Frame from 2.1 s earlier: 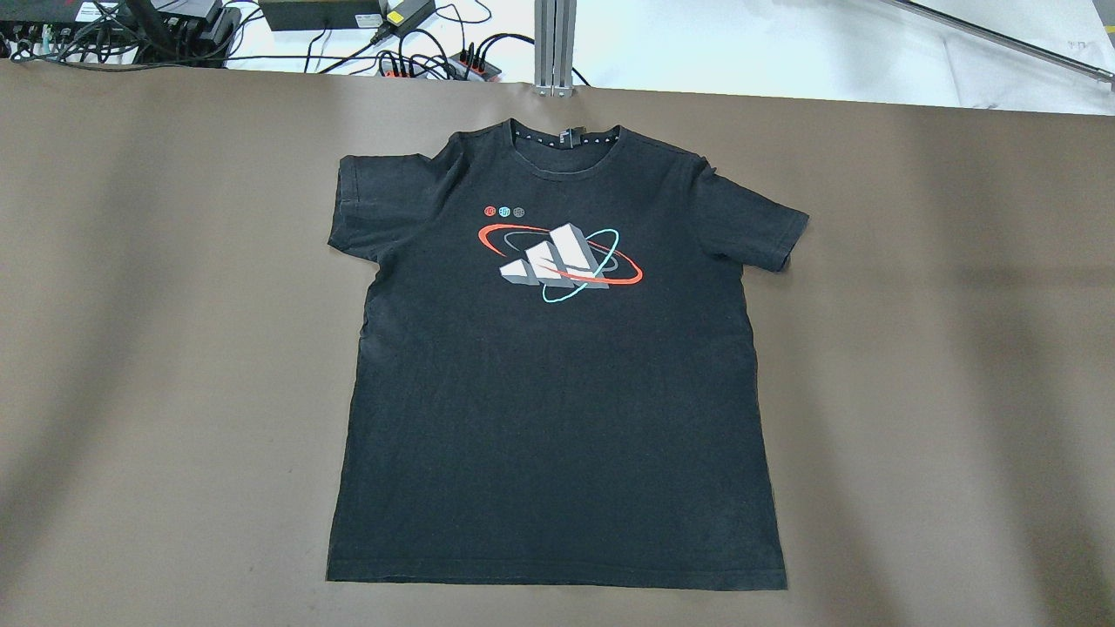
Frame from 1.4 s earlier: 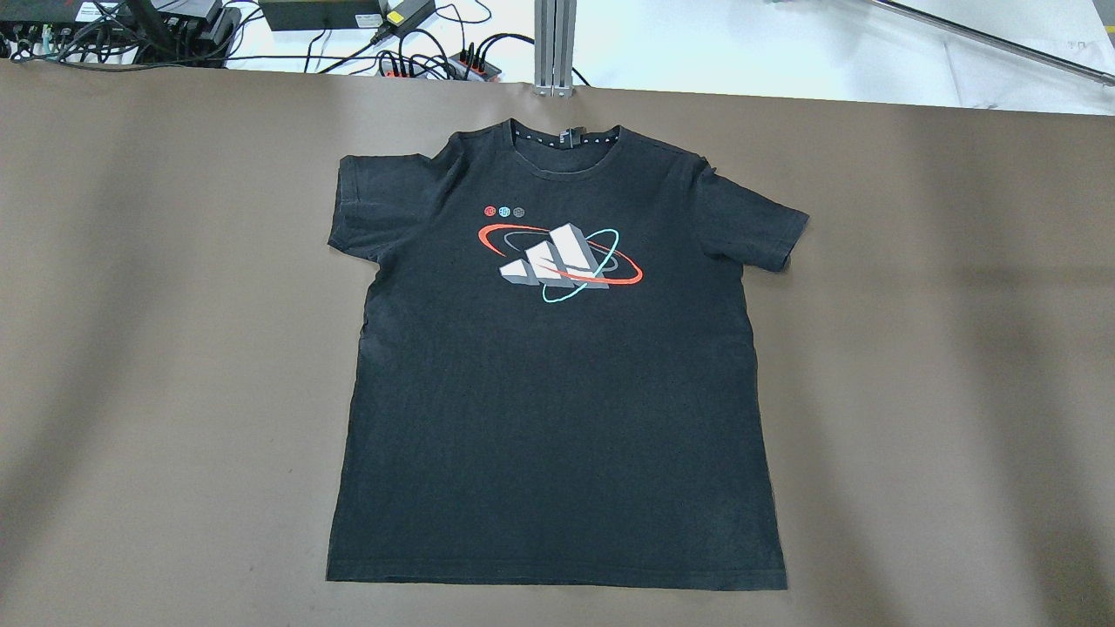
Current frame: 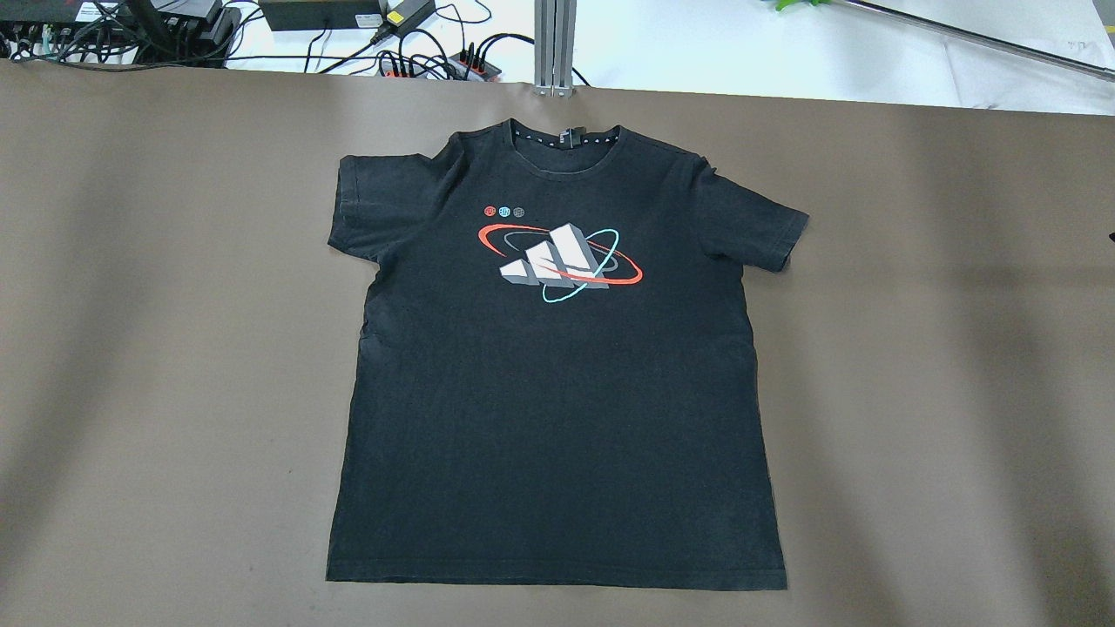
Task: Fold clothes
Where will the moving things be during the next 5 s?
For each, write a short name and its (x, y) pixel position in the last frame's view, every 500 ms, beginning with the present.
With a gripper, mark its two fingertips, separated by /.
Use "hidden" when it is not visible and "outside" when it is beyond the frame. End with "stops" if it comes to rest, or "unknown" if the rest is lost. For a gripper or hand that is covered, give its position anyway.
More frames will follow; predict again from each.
robot's left gripper: outside outside outside outside outside (75, 96)/(135, 109) (186, 96)/(238, 106) (262, 102)/(315, 111) (284, 96)/(337, 105) stops
robot's right gripper: outside (1111, 228)/outside (1091, 217)/outside (1045, 205)/(1110, 175) (1001, 200)/(1064, 180) (962, 194)/(1023, 185) (909, 207)/(965, 203) (832, 218)/(887, 218) (796, 209)/(848, 210) (777, 213)/(828, 214) (775, 223)/(821, 224)

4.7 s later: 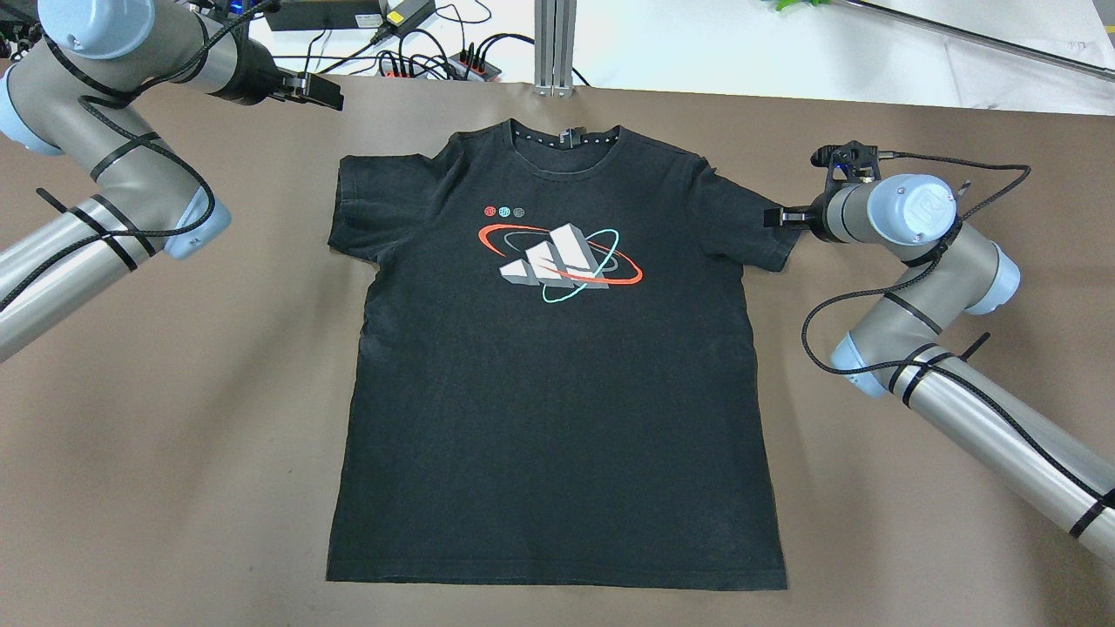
robot's left gripper: (287, 95)/(340, 103) (288, 94)/(341, 102) (289, 93)/(341, 102) (287, 93)/(340, 102) (280, 98)/(333, 106) (277, 99)/(331, 106) (289, 104)/(343, 111) (301, 106)/(355, 112) (306, 100)/(360, 106) stops
robot's right gripper: (774, 220)/(824, 221) (781, 224)/(813, 224) (787, 211)/(789, 211) (756, 188)/(758, 188) (678, 189)/(680, 189) (643, 196)/(649, 195) (626, 200)/(671, 199) (637, 189)/(692, 189) (683, 187)/(736, 187) (699, 197)/(746, 197) (710, 200)/(722, 200)

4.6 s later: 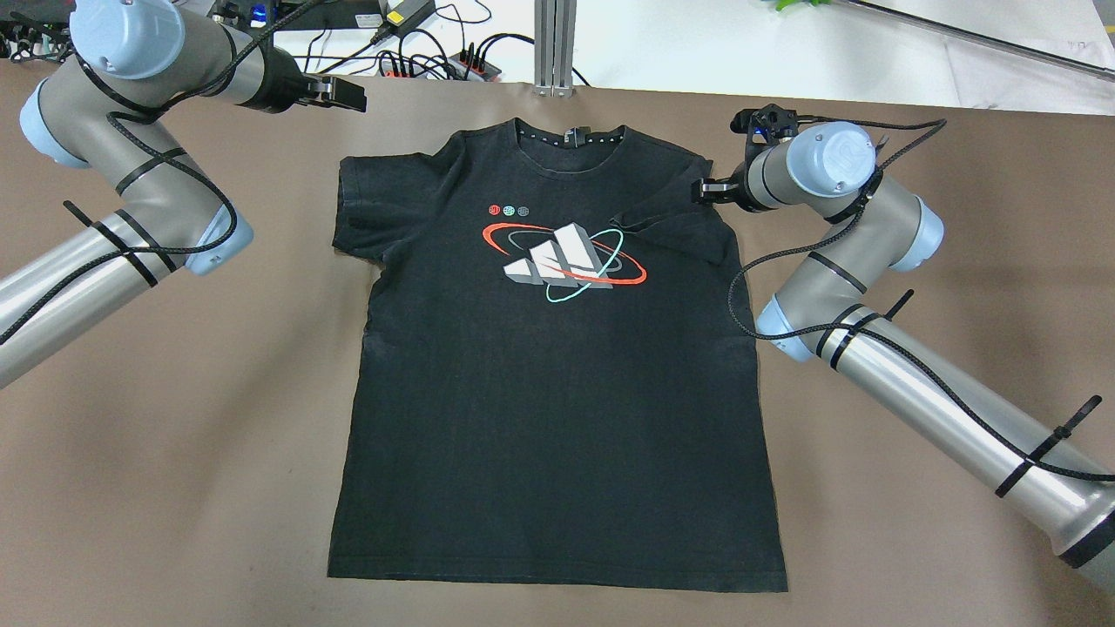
robot's left gripper: (309, 99)/(363, 105) (313, 95)/(367, 101) (316, 92)/(370, 98) (314, 89)/(369, 95) (313, 89)/(367, 95) (316, 90)/(370, 96) (321, 86)/(375, 92) stops
robot's right gripper: (699, 197)/(746, 198) (712, 202)/(716, 202) (710, 207)/(710, 207) (703, 201)/(703, 201) (721, 210)/(722, 210) (706, 194)/(736, 195) (712, 200)/(746, 202) (711, 203)/(743, 205) (710, 204)/(733, 206) (699, 212)/(723, 214) (710, 210)/(711, 210)

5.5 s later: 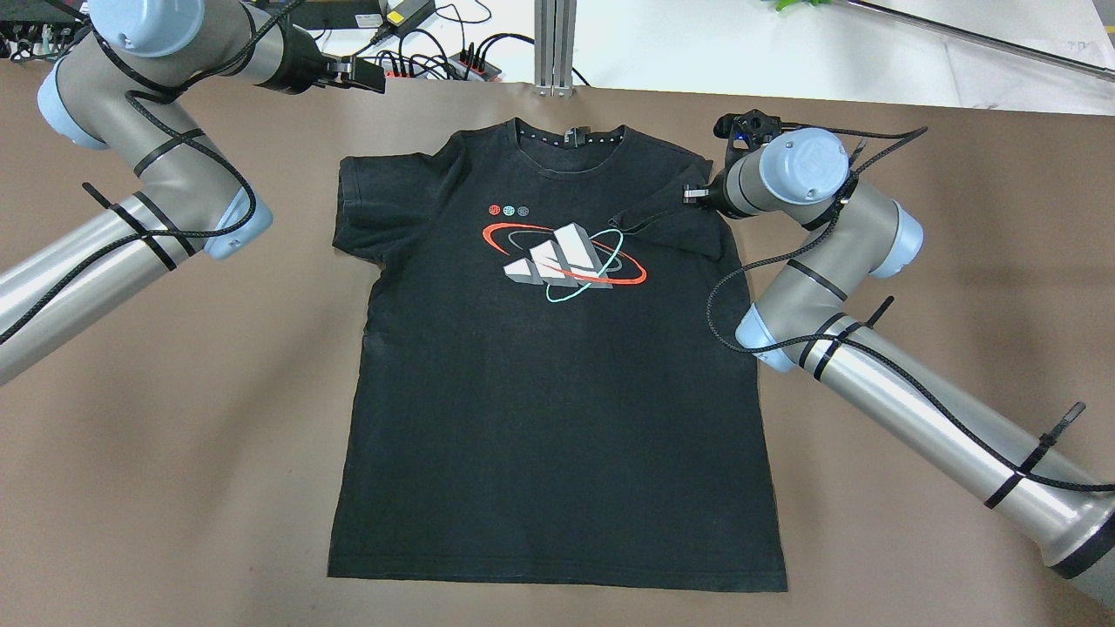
robot's right gripper: (706, 204)/(708, 204) (708, 205)/(710, 205) (700, 222)/(702, 222) (682, 248)/(684, 248) (673, 255)/(689, 254) (653, 253)/(706, 251) (630, 238)/(683, 237) (633, 240)/(685, 240) (637, 257)/(689, 257) (627, 290)/(678, 292) (621, 307)/(673, 311)

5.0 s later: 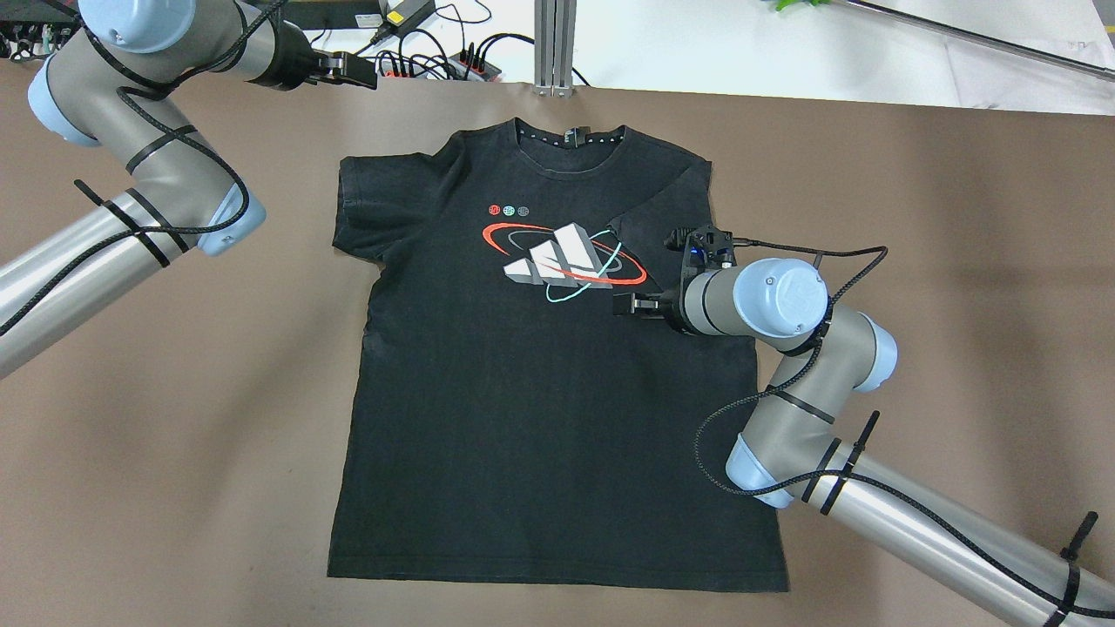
robot's left gripper: (319, 78)/(374, 82) (312, 89)/(366, 92) (283, 129)/(335, 134) (293, 121)/(343, 130) (316, 131)/(365, 142) (324, 143)/(372, 154) (320, 152)/(368, 163) (327, 160)/(371, 170) (348, 164)/(360, 167) (359, 139)/(368, 141) (376, 128)/(378, 129)
robot's right gripper: (621, 308)/(673, 311) (640, 279)/(693, 286) (657, 243)/(711, 253) stops

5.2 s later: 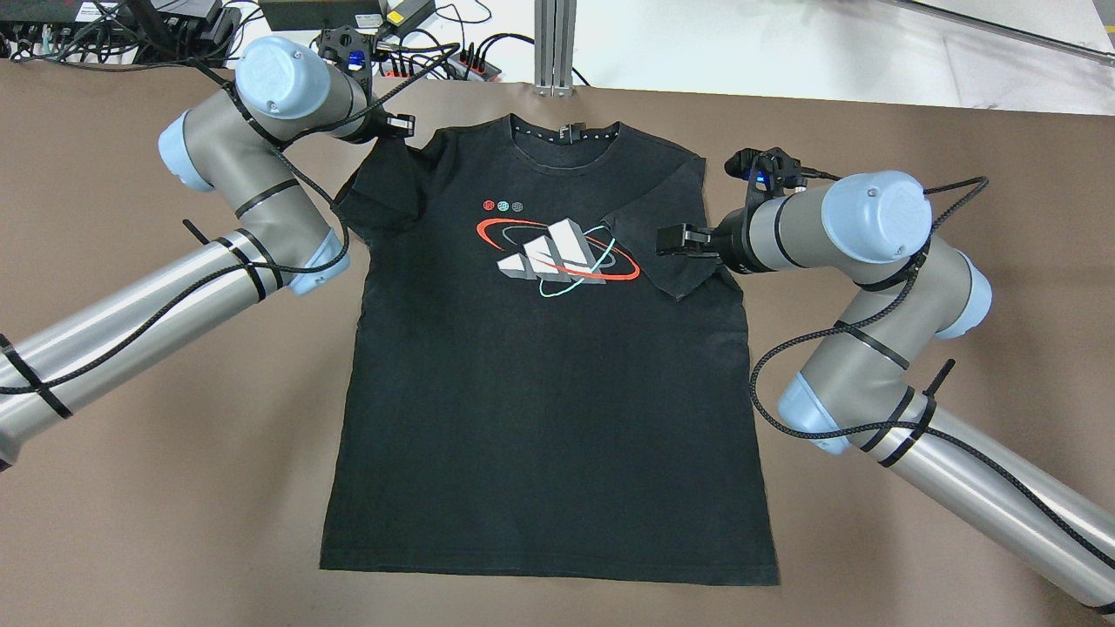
robot's left gripper: (393, 134)/(395, 134) (448, 157)/(450, 157) (473, 170)/(475, 170) (492, 172)/(494, 172) (479, 162)/(502, 162) (438, 117)/(494, 117) (421, 114)/(476, 114) (408, 128)/(460, 130) (418, 142)/(467, 143) (435, 156)/(460, 157) (436, 135)/(439, 135)

